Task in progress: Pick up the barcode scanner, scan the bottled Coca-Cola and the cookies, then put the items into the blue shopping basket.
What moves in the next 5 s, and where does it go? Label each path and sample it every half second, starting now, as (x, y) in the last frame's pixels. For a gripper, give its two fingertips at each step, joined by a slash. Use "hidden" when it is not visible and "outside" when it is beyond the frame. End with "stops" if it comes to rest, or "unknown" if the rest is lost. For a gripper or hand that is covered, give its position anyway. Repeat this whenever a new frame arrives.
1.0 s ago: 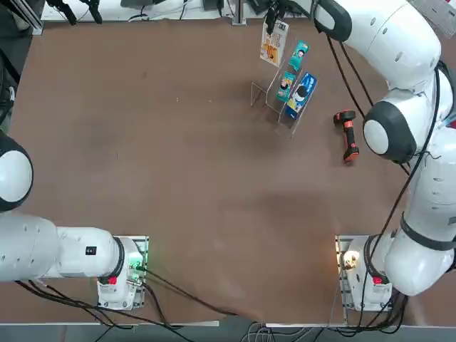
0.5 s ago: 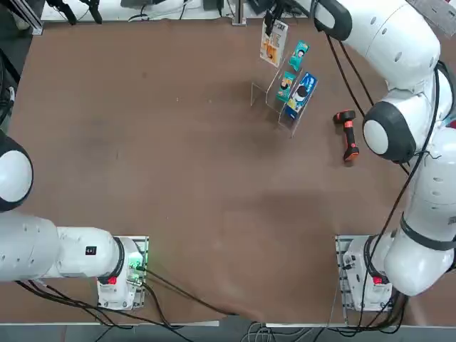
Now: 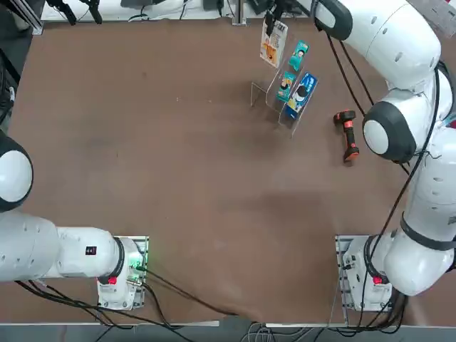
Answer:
white and orange cookie box: (274, 42) (285, 39) (297, 36) (355, 27) (408, 36) (431, 46) hidden hidden hidden hidden (455, 141)
right gripper: (269, 36)/(276, 28) (281, 30)/(288, 24) (293, 24)/(300, 19) (354, 12)/(361, 9) (414, 20)/(420, 19) (441, 31)/(447, 28) outside outside outside outside outside

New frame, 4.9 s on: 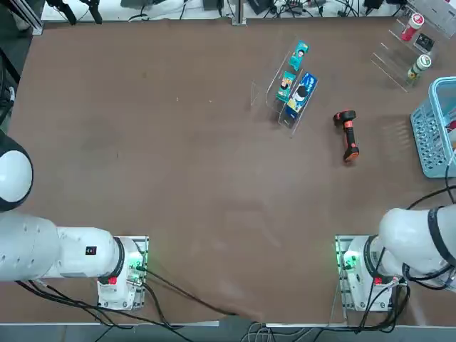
right gripper: outside outside outside outside outside outside (446, 20)/(455, 25) (418, 14)/(443, 4) (408, 15)/(435, 9) (399, 17)/(428, 13) (396, 18)/(425, 15)

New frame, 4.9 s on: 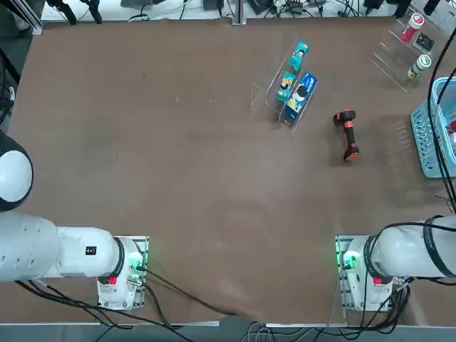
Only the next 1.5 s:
right gripper: (398, 17)/(427, 14) (392, 20)/(420, 18) (386, 23)/(414, 22) (383, 25)/(410, 24)

